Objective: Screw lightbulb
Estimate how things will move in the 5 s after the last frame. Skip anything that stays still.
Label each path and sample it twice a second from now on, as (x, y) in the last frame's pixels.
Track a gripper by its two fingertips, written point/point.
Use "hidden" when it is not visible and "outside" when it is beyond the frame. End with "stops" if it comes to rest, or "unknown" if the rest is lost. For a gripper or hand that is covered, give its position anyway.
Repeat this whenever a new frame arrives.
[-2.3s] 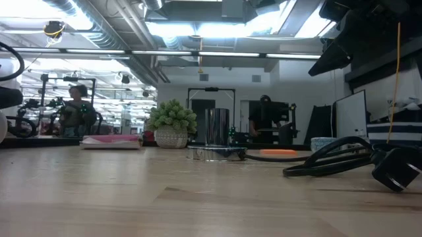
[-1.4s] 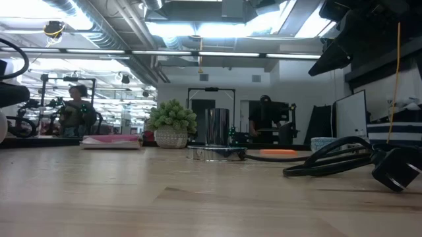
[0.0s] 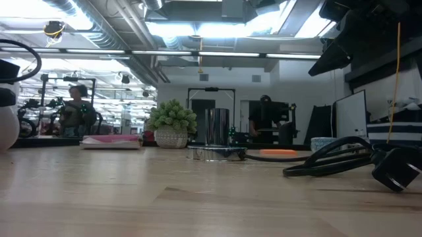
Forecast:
white light bulb: (3, 128) (3, 128) (6, 127) (24, 122) (60, 103) (93, 60) (119, 35) (149, 27) (184, 10) (206, 29) (208, 54)
robot's left gripper: outside outside outside outside (50, 129)/(64, 121) (101, 79)/(110, 65) (123, 56)/(131, 43) (148, 52)/(158, 44) (198, 3)/outside (214, 43)/(219, 36) (210, 81)/(214, 73)
robot's right gripper: (319, 51)/(311, 64) (319, 51)/(311, 64) (319, 51)/(311, 64) (319, 51)/(311, 64) (319, 51)/(311, 64) (319, 51)/(311, 64) (319, 51)/(311, 64) (314, 24)/(307, 40) outside outside (347, 6)/(339, 22)

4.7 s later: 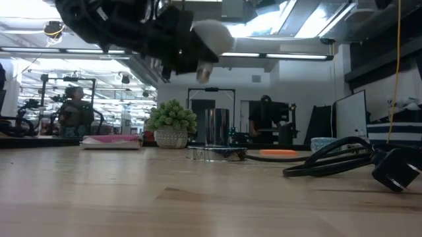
white light bulb: (210, 47) (207, 59) (209, 59) (212, 57) (224, 65) (220, 73) stops
robot's left gripper: (213, 65)/(218, 58) (214, 80)/(218, 71) (219, 77)/(222, 68) (223, 75)/(226, 66) (231, 82)/(236, 74) (227, 91)/(231, 85) (226, 95)/(230, 89) stops
robot's right gripper: outside (333, 17)/(327, 31) (299, 48)/(299, 60) (276, 100)/(281, 107) (273, 104)/(279, 111) (274, 105)/(279, 111) (268, 97)/(273, 105) (244, 58)/(252, 68) (246, 63)/(253, 72) (273, 99)/(277, 111) (271, 131)/(276, 140)

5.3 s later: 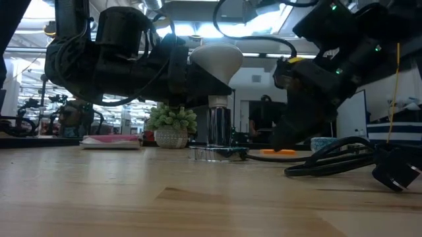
black power cord with plug: (357, 163) (357, 163) (351, 161) (345, 159) (340, 157) (335, 155) (338, 153) (349, 154) (351, 154) (349, 154) (346, 153)
robot's right gripper: (271, 133)/(275, 141) (272, 149)/(276, 153) (269, 147)/(276, 147) (264, 117)/(269, 121) (276, 141)/(278, 146) (268, 148)/(274, 149) (261, 143)/(269, 143) (253, 124)/(259, 128) (269, 132)/(271, 137) (265, 151)/(271, 150) (253, 141)/(261, 141)

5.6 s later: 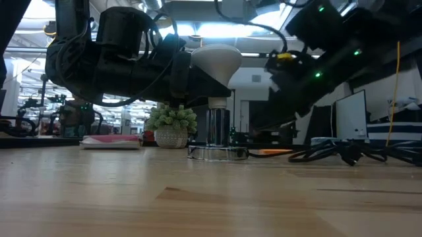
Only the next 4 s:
black power cord with plug: (344, 153) (344, 153) (341, 153) (336, 152) stops
robot's right gripper: (252, 119)/(258, 121) (254, 141)/(260, 141) (251, 151)/(259, 150) (248, 149)/(257, 148) (245, 124)/(251, 128) (250, 129)/(257, 133) (251, 144)/(259, 145) (253, 144)/(262, 143) (248, 142)/(257, 144)

